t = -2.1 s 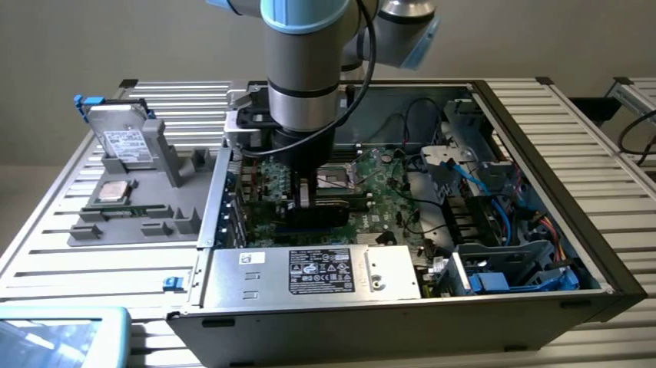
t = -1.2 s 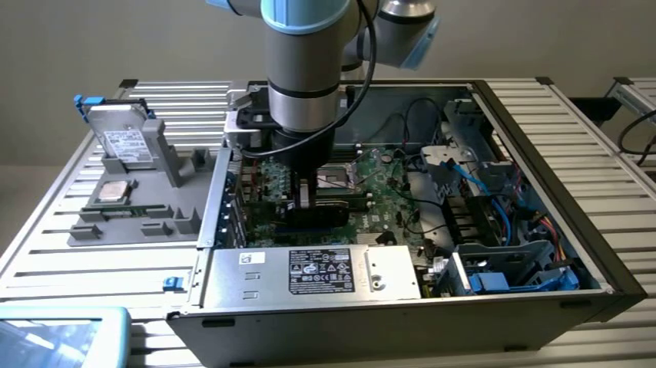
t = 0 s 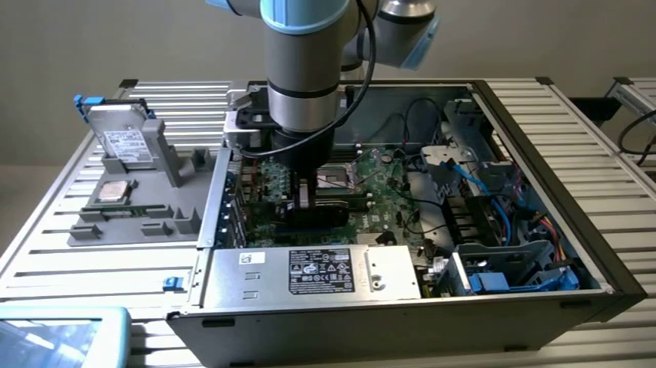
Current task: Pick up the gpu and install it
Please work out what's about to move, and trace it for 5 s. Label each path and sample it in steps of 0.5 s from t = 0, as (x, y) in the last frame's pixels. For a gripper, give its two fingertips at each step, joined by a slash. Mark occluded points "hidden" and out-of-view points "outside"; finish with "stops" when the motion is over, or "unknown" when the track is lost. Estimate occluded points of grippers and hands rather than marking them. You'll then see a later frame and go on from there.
gripper: (301, 211)/(301, 220) (301, 211)/(301, 220) (301, 211)/(301, 220) (301, 211)/(301, 220) (301, 211)/(301, 220) (301, 211)/(301, 220) (301, 211)/(301, 220) (301, 211)/(301, 220) (300, 211)/(301, 221) (300, 207)/(301, 220) (300, 198)/(301, 210)

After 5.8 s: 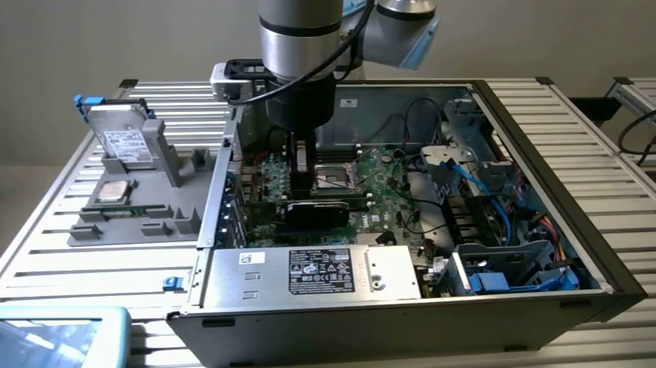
gripper: (299, 183)/(300, 196) (299, 183)/(300, 196) (299, 183)/(300, 196) (299, 183)/(300, 196) (300, 187)/(300, 192) (300, 189)/(300, 190) (293, 191)/(293, 191) (293, 194)/(293, 195) (290, 198)/(290, 199) stops

